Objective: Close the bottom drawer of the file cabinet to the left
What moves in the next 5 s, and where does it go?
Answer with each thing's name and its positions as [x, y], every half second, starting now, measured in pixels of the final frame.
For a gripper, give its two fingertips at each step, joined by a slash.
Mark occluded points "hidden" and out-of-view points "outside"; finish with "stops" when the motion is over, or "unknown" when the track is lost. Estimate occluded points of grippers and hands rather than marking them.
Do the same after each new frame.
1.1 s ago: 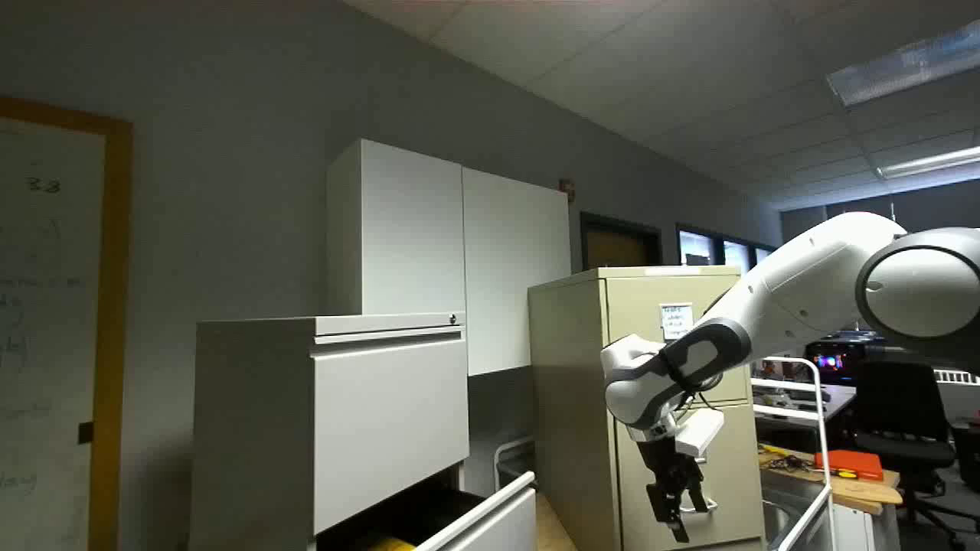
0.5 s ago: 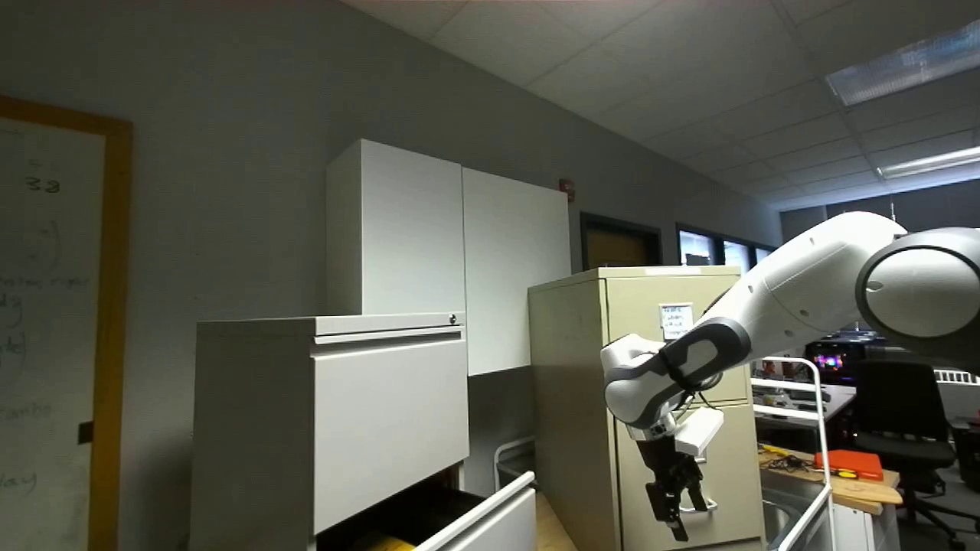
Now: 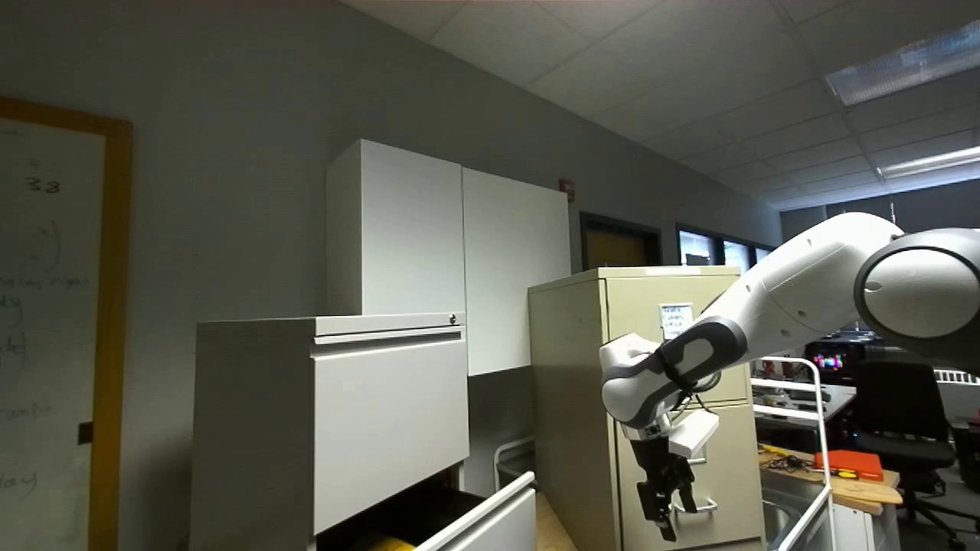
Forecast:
light gray cabinet drawer: [453, 523] [453, 523] [453, 523] [452, 523] [446, 523] [435, 521] [425, 520] stops
gripper: [693, 512]/[674, 538] [643, 518]/[621, 531] [583, 525]/[576, 525] [523, 505]/[523, 505] [503, 503]/[503, 503] [479, 503]/[479, 503] [456, 496]/[456, 496] [429, 466]/[429, 466] [428, 461]/[428, 461] [483, 470]/[483, 470] [492, 515]/[492, 515]

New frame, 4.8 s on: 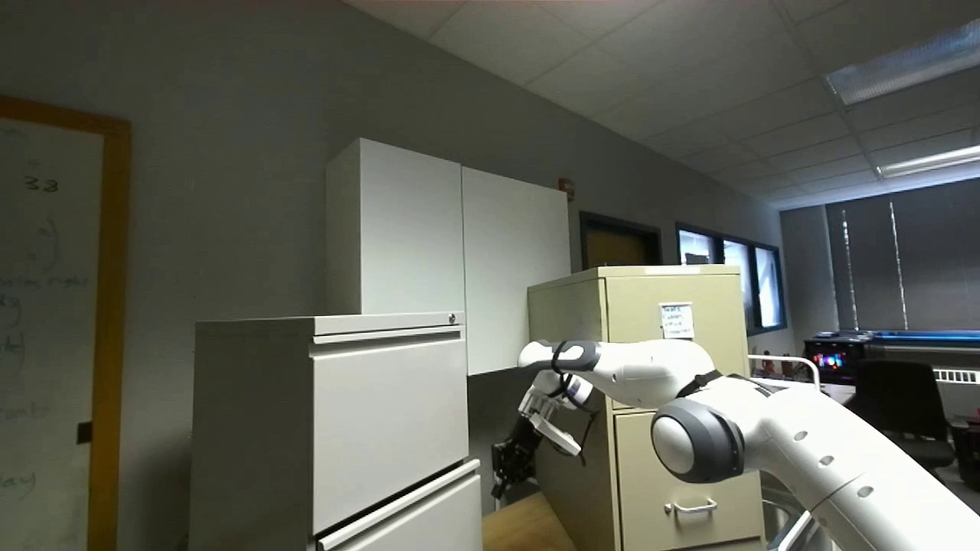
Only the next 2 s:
gripper: [496, 498]/[496, 498] [478, 522]/[478, 522] [454, 502]/[454, 502] [440, 495]/[440, 495] [432, 493]/[431, 493]

